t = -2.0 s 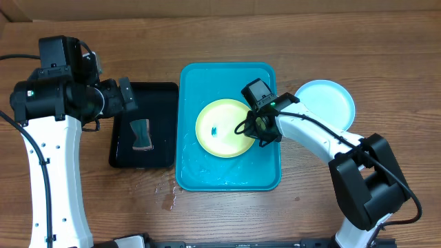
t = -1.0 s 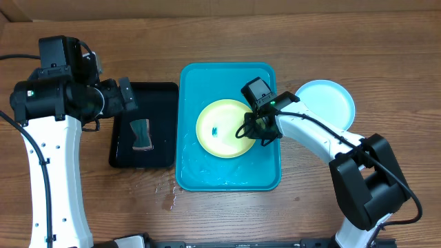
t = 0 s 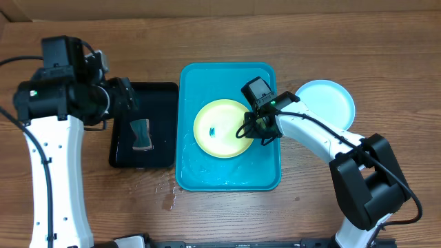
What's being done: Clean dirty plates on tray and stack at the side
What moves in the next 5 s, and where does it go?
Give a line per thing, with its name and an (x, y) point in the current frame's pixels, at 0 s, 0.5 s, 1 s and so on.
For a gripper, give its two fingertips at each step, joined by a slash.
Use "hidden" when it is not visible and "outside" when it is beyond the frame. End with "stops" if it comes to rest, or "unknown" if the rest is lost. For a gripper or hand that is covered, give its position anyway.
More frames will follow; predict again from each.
green sponge: (141, 134) (141, 134) (141, 134) (141, 135) (141, 131) (141, 125) (148, 111) (152, 107) (152, 111) (152, 114) (152, 115)
robot's left gripper: (115, 109)/(138, 99) (129, 132)/(140, 127) (131, 134)/(143, 129) (136, 135)/(146, 132) (140, 139)/(145, 138) (145, 134)/(145, 134) (145, 111)/(145, 111) (151, 111)/(151, 111) (150, 113)/(150, 113) (151, 115)/(151, 115) (152, 117)/(152, 117)

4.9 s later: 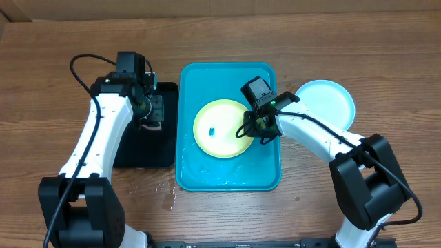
green sponge: (152, 115) (153, 117) (153, 117) (153, 117) (153, 116) (154, 112) (198, 108) (209, 121) stops
robot's left gripper: (152, 116)/(152, 116) (152, 118)/(152, 118) (152, 118)/(152, 118) (152, 118)/(152, 118) (152, 118)/(152, 118) (153, 114)/(153, 114) (197, 112)/(198, 112) (207, 123)/(208, 123) stops
robot's right gripper: (255, 130)/(257, 130) (251, 127)/(259, 128) (254, 127)/(258, 127) (257, 127)/(257, 127) (256, 128)/(262, 129) (254, 130)/(254, 130) (252, 132)/(253, 132) (248, 132)/(257, 134) stops

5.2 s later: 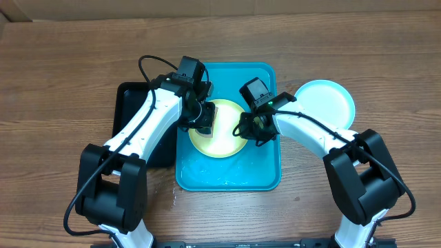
green sponge: (207, 121) (205, 126) (203, 130) (212, 129) (209, 118) (215, 125) (222, 132) (221, 130) (210, 123) (202, 132) (201, 133)
robot's left gripper: (205, 123)/(205, 123) (202, 124)/(202, 124) (204, 133)/(204, 133) (213, 130)/(213, 130) (208, 120)/(208, 120) (207, 130)/(207, 130) (215, 134)/(215, 134) (225, 124)/(225, 124) (206, 126)/(206, 126) (200, 135)/(207, 135) (198, 135)/(201, 135)

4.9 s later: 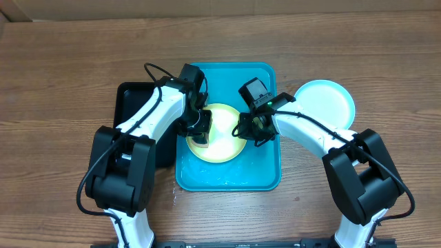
green sponge: (201, 133) (201, 132) (220, 131) (213, 130) (207, 128) (204, 126) (205, 122) (197, 120) (179, 117) (161, 115) (147, 119)
robot's left gripper: (199, 134)/(202, 135) (200, 134)/(200, 134) (219, 134)/(219, 134) (214, 124)/(214, 124) (204, 127)/(204, 127) (211, 131)/(211, 131) (218, 122)/(218, 122) (201, 128)/(201, 128) (215, 135)/(215, 135) (172, 108)/(173, 108) (145, 123)/(145, 123)

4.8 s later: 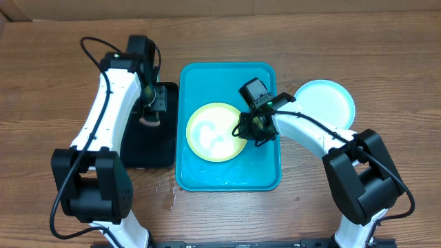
yellow plate: (216, 132) (216, 132) (216, 132) (216, 132) (216, 132) (216, 132) (216, 131) (216, 131) (216, 131) (216, 130) (216, 121)
green sponge: (150, 113) (144, 126) stops
robot's left gripper: (151, 113)/(151, 113) (139, 125)/(147, 125) (130, 103)/(152, 102) (73, 105)/(111, 86) stops
robot's right gripper: (248, 135)/(248, 135) (248, 135)/(248, 135) (244, 134)/(252, 135) (238, 131)/(255, 133) (242, 131)/(252, 132) (247, 133)/(247, 133) (247, 133)/(247, 133) (247, 132)/(247, 132) (246, 132)/(247, 132) (245, 130)/(247, 130) (246, 125)/(246, 125)

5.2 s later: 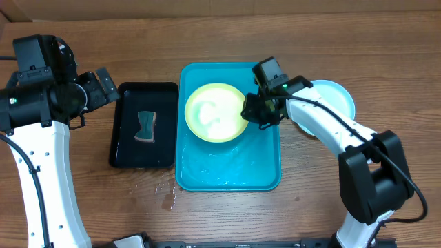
yellow plate: (216, 112) (183, 113) (148, 127) (140, 109) (137, 93) (136, 86) stops
robot's right gripper: (247, 116)/(247, 116) (217, 115)/(217, 115) (187, 122)/(187, 122) (179, 102)/(179, 102) (171, 89)/(171, 89) (171, 86)/(171, 85) stops

